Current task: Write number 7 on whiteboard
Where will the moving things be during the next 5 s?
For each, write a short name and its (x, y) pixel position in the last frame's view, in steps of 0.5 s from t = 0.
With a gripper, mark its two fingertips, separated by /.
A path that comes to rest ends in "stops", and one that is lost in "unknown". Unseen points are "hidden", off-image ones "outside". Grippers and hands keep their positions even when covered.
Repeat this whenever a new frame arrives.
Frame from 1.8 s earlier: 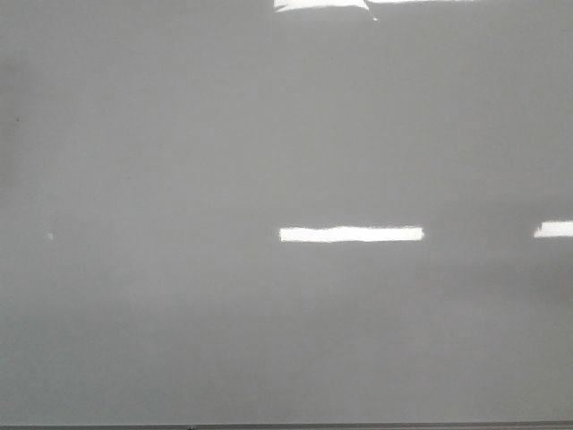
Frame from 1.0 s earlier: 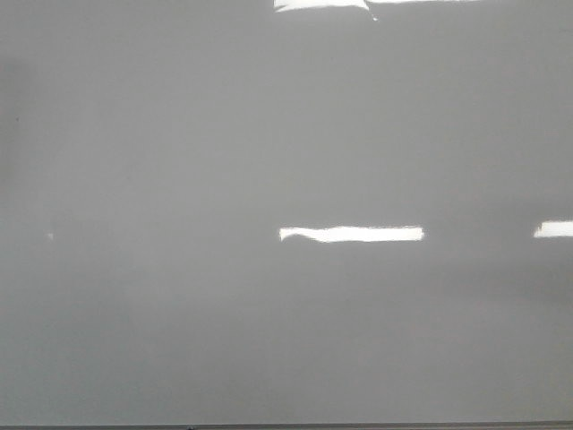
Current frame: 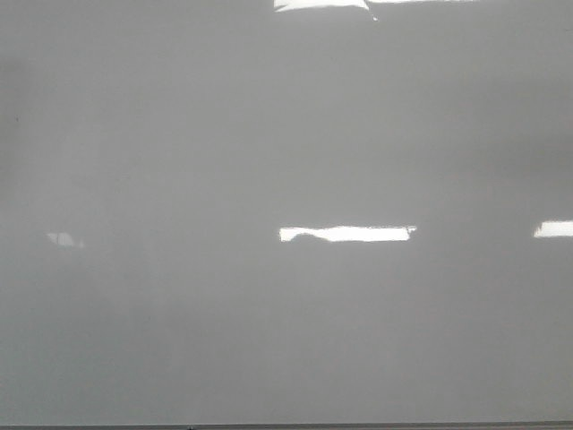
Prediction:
white marker with black cap and red magnet: hidden hidden hidden hidden hidden hidden hidden hidden (69, 98) (160, 111) (254, 214)
left gripper: outside outside outside outside outside outside (4, 106)/(7, 95) outside (51, 164)/(68, 145) (130, 196)/(151, 175) (201, 309)/(227, 286)

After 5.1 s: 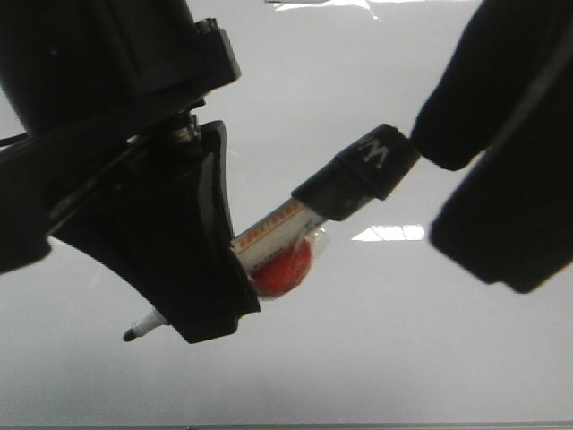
white marker with black cap and red magnet: (269, 237) (280, 227) (355, 156) (444, 72) (536, 2) (486, 9) (414, 32) (431, 106) (435, 131) (408, 159) (370, 137)
left gripper: (211, 333)/(238, 310) (223, 321)/(250, 300) outside outside outside outside outside outside outside outside (285, 276)/(315, 235)
right gripper: (461, 255)/(434, 152) (361, 234)/(349, 160) outside outside outside (542, 7)/(532, 0) (443, 31)/(437, 14) (463, 105)/(457, 88) (473, 128)/(467, 111) (500, 148)/(472, 105) (475, 129)/(440, 84)

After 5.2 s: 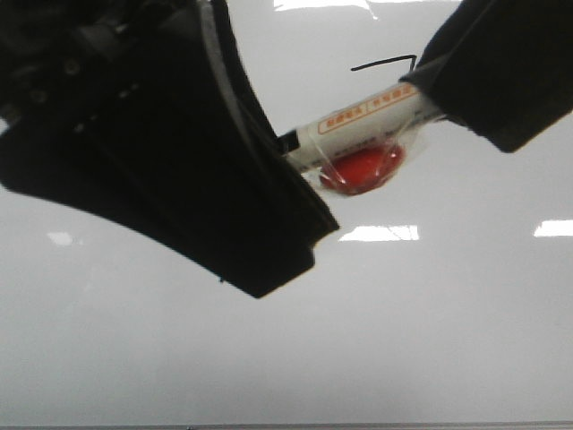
white marker with black cap and red magnet: (356, 129) (358, 133) (161, 51) hidden hidden (0, 97) stops
left gripper: (285, 276)/(315, 235) (272, 242)/(299, 206) (111, 115)/(129, 93) outside outside (5, 107)/(8, 93) (1, 96)/(3, 86) outside outside outside outside
right gripper: (466, 122)/(428, 76) (472, 127)/(432, 79) (567, 35)/(552, 11) outside outside outside outside outside outside outside outside

